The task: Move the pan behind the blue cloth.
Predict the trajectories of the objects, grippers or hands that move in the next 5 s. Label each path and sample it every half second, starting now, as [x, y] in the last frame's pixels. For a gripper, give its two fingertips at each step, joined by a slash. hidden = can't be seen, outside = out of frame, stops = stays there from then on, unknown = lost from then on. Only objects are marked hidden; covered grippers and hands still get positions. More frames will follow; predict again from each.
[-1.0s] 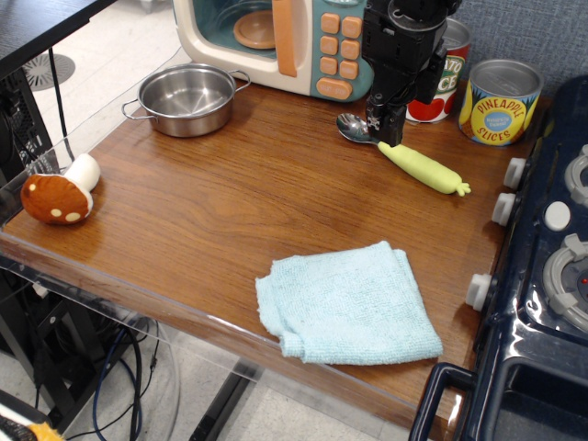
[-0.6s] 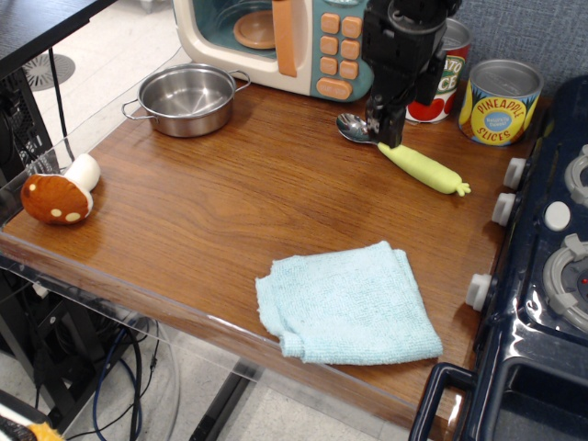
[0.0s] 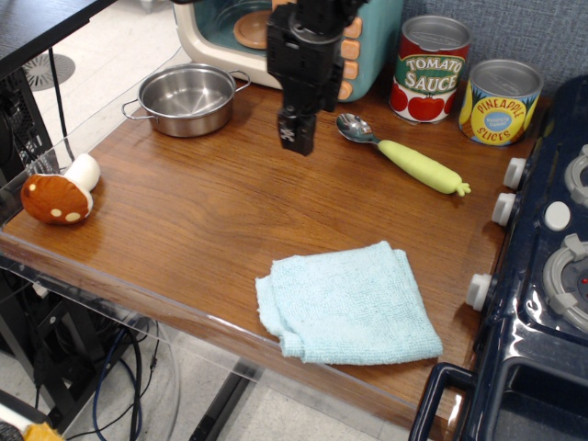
small steel pan: [187, 99] [187, 99] [187, 99] [186, 99] [182, 97] [191, 93] [226, 62] [299, 115] [371, 167] [368, 176] [368, 176]
black robot gripper: [288, 145]/[305, 152] [228, 125]/[241, 129] [202, 135]/[210, 134] [184, 143]/[190, 128] [183, 139]/[189, 123] [186, 135]/[194, 121] [205, 119]/[221, 108] [258, 174]/[281, 160] [311, 228]/[340, 211] [308, 235]/[338, 223] [311, 230]/[335, 225]

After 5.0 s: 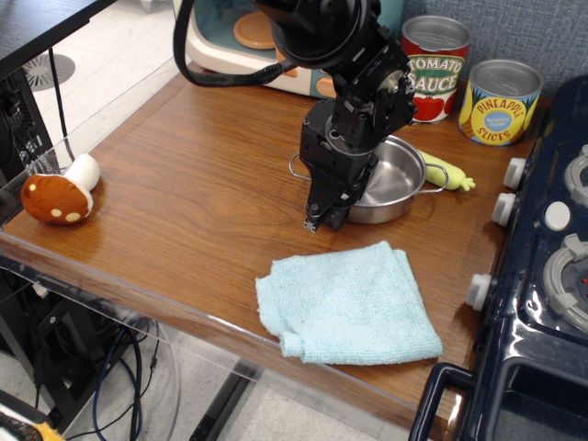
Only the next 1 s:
black robot gripper: [311, 230]/[335, 225] [294, 186]/[317, 195] [277, 152]/[304, 163]

